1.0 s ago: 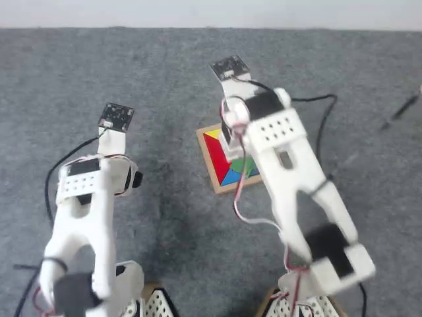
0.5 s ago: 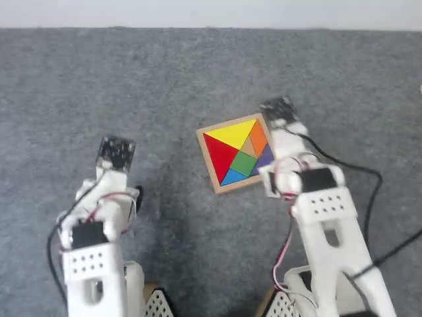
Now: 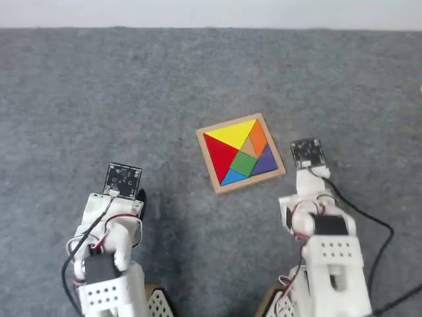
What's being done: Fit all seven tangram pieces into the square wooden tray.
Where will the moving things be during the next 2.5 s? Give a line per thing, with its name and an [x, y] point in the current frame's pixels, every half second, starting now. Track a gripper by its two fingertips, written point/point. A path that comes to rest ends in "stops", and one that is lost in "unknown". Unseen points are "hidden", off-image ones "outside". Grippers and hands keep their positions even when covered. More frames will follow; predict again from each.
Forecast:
left gripper: [142, 190]/[124, 189] [142, 190]/[124, 189] [142, 192]/[124, 190] [146, 207]/[128, 201] stops
right gripper: [292, 197]/[310, 190] [308, 199]/[326, 196] [314, 201]/[333, 199] stops

